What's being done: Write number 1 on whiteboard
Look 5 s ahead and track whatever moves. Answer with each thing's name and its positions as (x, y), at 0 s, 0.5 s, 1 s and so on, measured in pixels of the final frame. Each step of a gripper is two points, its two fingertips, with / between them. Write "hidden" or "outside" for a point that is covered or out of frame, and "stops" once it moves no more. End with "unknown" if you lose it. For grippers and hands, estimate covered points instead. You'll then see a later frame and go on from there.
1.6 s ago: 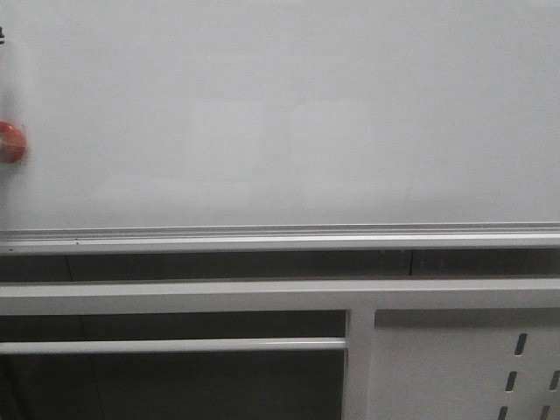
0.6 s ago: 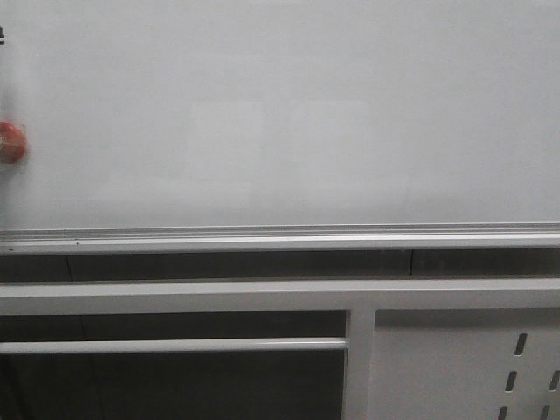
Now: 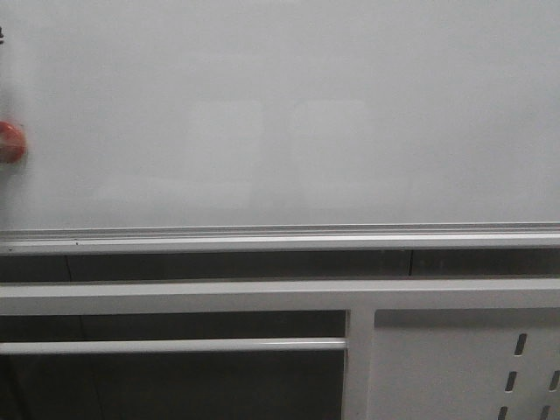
robot's left gripper: outside outside outside outside outside outside outside outside outside outside outside/(9, 180)

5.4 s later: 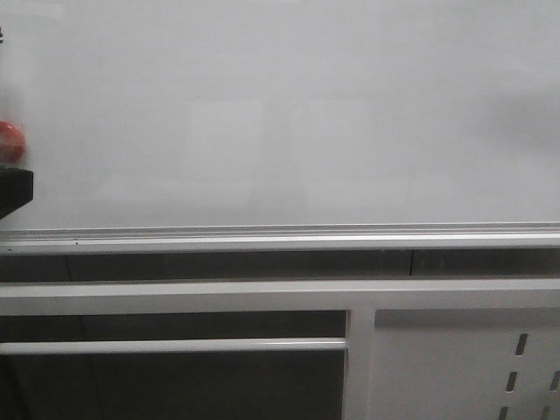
white marker with red magnet: (2, 129) (3, 129) (4, 128) (1, 138) (18, 130) (60, 192) (115, 275) (146, 259) (160, 231) (189, 195) (205, 182)
robot's left gripper: outside/(31, 184) (5, 176)/(19, 179) (9, 176)/(20, 179) (3, 210)/(14, 213) (33, 184)/(43, 188) (79, 231)/(87, 238) (114, 355)/(120, 366) (148, 321)/(155, 332) (158, 294)/(164, 305) (201, 259)/(208, 270) (220, 245)/(227, 255)
robot's right gripper: outside outside outside outside outside outside outside (500, 141)/(501, 141) (457, 150)/(457, 149) (368, 138)/(398, 127) (294, 115)/(330, 104)

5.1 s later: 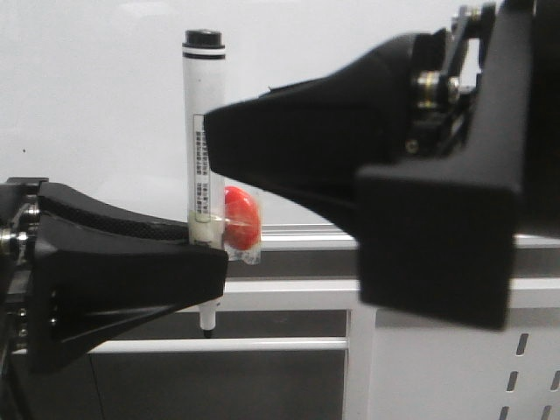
white marker with red magnet: (207, 181) (229, 161) (233, 157) (231, 158) (224, 159) (220, 159) (207, 156) (187, 148) (184, 149) (204, 143) (251, 118)
robot's left gripper: (221, 248)/(227, 258) (245, 233)/(251, 243) (249, 234)/(255, 244) (248, 232)/(256, 245) (240, 216)/(260, 244) (238, 213)/(260, 243) (204, 231)/(227, 259) (155, 245)/(180, 268) (145, 242)/(177, 269) (140, 239)/(183, 276) (129, 256)/(171, 295)
robot's right gripper: (288, 101)/(325, 92) (279, 74)/(317, 67) (282, 66)/(309, 62) (293, 64)/(306, 62) (290, 64)/(303, 62) (289, 64)/(301, 62) (289, 65)/(301, 63) (289, 67)/(301, 65) (289, 66)/(300, 65) (298, 77)/(310, 75) (337, 67)/(348, 65)

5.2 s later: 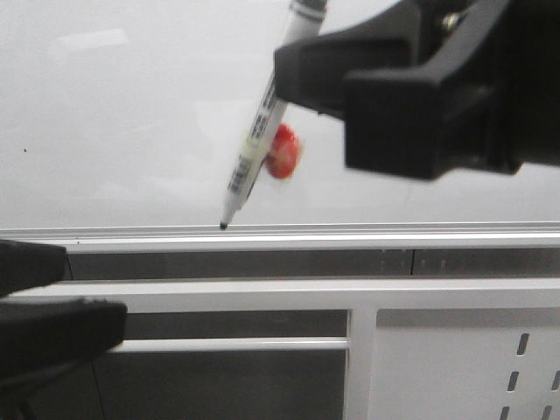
white marker with red magnet: (270, 108) (298, 57) (326, 5) (297, 8) (268, 10) (258, 67) (251, 84) (246, 63) (251, 53) (261, 69) (245, 78)
robot's left gripper: (78, 268)/(121, 305) (60, 227)/(106, 254) (60, 227)/(106, 254) (60, 228)/(106, 255) (71, 288)/(118, 321) (73, 289)/(116, 320) (68, 285)/(112, 313) stops
robot's right gripper: (354, 52)/(365, 50) outside outside outside outside (326, 62)/(331, 41) (326, 65)/(330, 43) (321, 21)/outside (332, 42)/(336, 23) (337, 40)/(341, 21) (319, 79)/(322, 62)

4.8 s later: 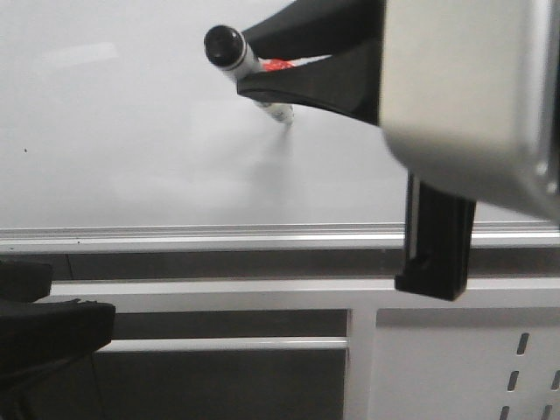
white marker with red magnet: (253, 76) (234, 81) (215, 87) (198, 103) (221, 127) (332, 50) (341, 82) (281, 41) (233, 9) (227, 8) (223, 6)
robot's left gripper: (65, 284)/(109, 310) (65, 283)/(109, 310) (65, 284)/(109, 310) (72, 288)/(112, 316) (73, 289)/(112, 316) (75, 290)/(113, 318) (85, 298)/(121, 332) (136, 268)/(169, 307) (189, 166)/(229, 189) (230, 103)/(260, 122) (241, 78)/(252, 86)
robot's right gripper: (322, 56)/(325, 38) (328, 93)/(330, 77) (305, 73)/(309, 55) (267, 70)/(274, 48) (273, 82)/(281, 62) (414, 5)/outside (420, 54)/(432, 48) (374, 9)/(387, 5) outside outside outside

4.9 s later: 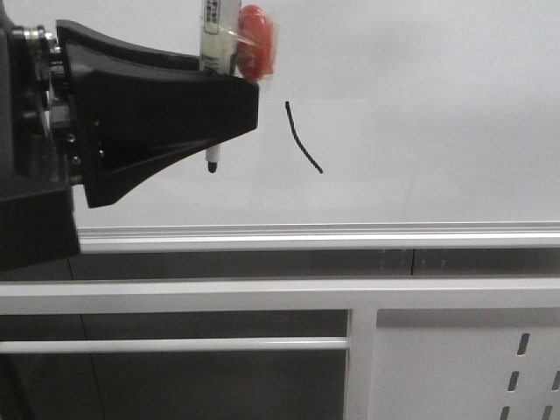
white marker with red magnet: (223, 7) (223, 2) (199, 0) (134, 28) (64, 76) (28, 90) (26, 89) (29, 87) stops
robot's left gripper: (236, 75)/(255, 87) (240, 71)/(249, 76) (212, 42)/(221, 44) (163, 74)/(173, 75) (81, 134)/(92, 136) (45, 145)/(56, 146) (47, 131)/(59, 132) (54, 133)/(66, 135) stops

